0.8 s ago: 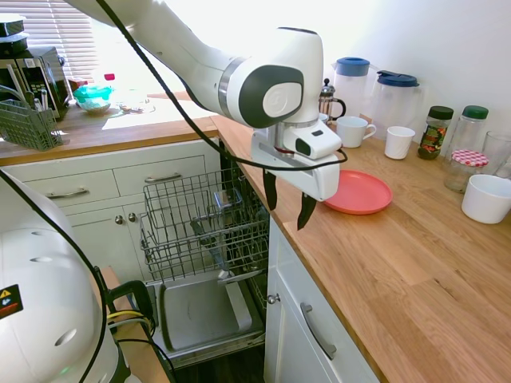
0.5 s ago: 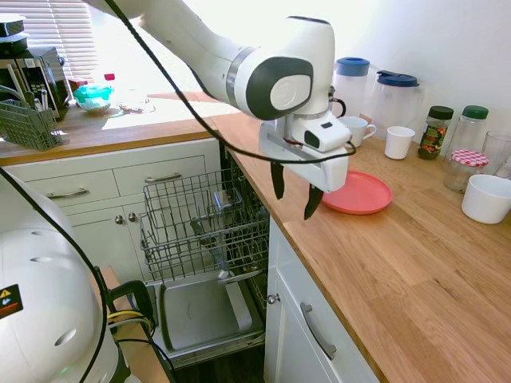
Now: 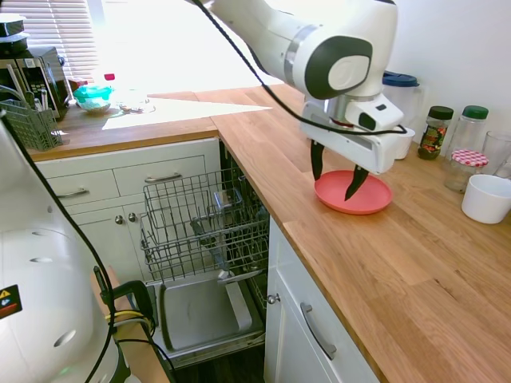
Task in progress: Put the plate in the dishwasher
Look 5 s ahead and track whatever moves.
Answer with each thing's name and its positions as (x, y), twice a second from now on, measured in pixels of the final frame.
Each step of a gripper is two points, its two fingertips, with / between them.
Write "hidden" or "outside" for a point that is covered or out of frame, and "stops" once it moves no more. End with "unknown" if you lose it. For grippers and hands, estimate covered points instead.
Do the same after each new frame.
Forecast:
red plate: (353, 192) (353, 192) (353, 192) (351, 190) (347, 190) (343, 189) (310, 157) (259, 147) (203, 146) (192, 173) (192, 193)
gripper: (353, 198)/(325, 179) (378, 212)/(351, 191) (378, 215)/(354, 191) (374, 216)/(357, 195) (371, 213)/(364, 204) (367, 208)/(367, 207) (349, 171)/(349, 171) (251, 122)/(251, 122) (205, 123)/(205, 123) (194, 148)/(194, 148) (195, 170)/(195, 170)

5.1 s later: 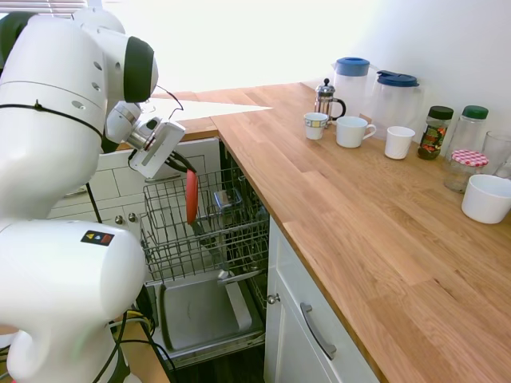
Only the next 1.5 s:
red plate: (192, 195) (192, 204) (192, 208) (190, 209)
gripper: (194, 172)/(194, 172) (195, 180)/(195, 180) (196, 185)/(196, 185) (194, 190)/(191, 193)

